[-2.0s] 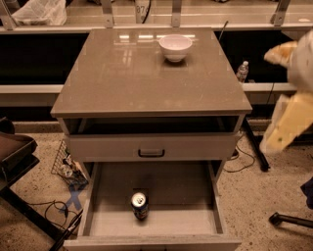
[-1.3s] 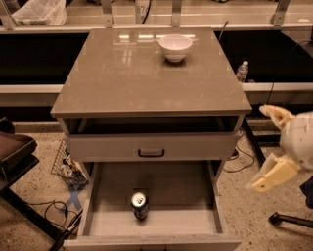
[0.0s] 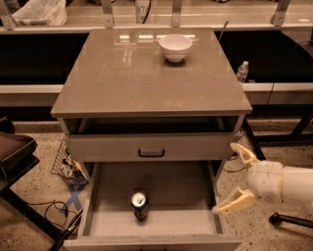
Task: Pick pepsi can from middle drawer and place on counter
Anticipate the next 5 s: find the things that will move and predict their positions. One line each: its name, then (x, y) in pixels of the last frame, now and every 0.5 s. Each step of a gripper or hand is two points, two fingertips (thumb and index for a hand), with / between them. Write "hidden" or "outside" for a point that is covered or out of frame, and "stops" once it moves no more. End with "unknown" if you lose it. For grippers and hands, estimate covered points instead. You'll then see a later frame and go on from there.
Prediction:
robot gripper: (231, 145)/(213, 211) (207, 159)/(193, 219) (192, 168)/(178, 224) (183, 172)/(170, 225) (177, 170)/(164, 223) (164, 169)/(154, 221) (154, 171)/(147, 223) (147, 176)/(142, 226) (140, 181)/(137, 226) (134, 188)/(133, 222) (131, 194)/(132, 216)

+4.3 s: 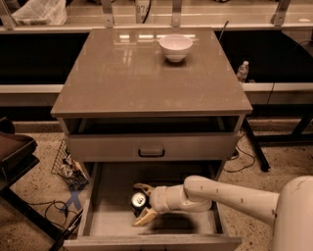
blue pepsi can: (140, 206) (139, 206) (138, 206) (138, 203) (139, 193) (143, 180) (147, 168) (147, 162) (147, 147) (145, 116) (141, 99)
robot gripper: (134, 186)/(134, 225) (132, 192)/(132, 218) (130, 195)/(131, 215) (130, 191)/(130, 211) (132, 181)/(130, 200) (135, 167)/(133, 188) (139, 154)/(136, 175) (139, 147)/(135, 168) (140, 130)/(134, 152) (140, 98)/(131, 119) (137, 80)/(127, 101)

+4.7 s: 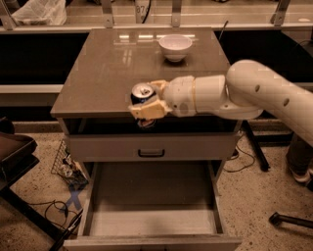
blue pepsi can: (144, 106) (139, 95) (135, 85) (130, 77) stops
robot gripper: (139, 87)/(130, 108) (135, 77)/(125, 97) (131, 67)/(120, 86) (128, 60)/(117, 78) (128, 60)/(116, 78) (128, 60)/(117, 78) (132, 56)/(118, 87) (135, 50)/(120, 93) (137, 45)/(121, 86) (157, 17)/(139, 50) (183, 0)/(164, 13)
human hand: outside outside outside (275, 144)/(278, 160) (274, 148)/(267, 165) outside outside outside outside outside outside

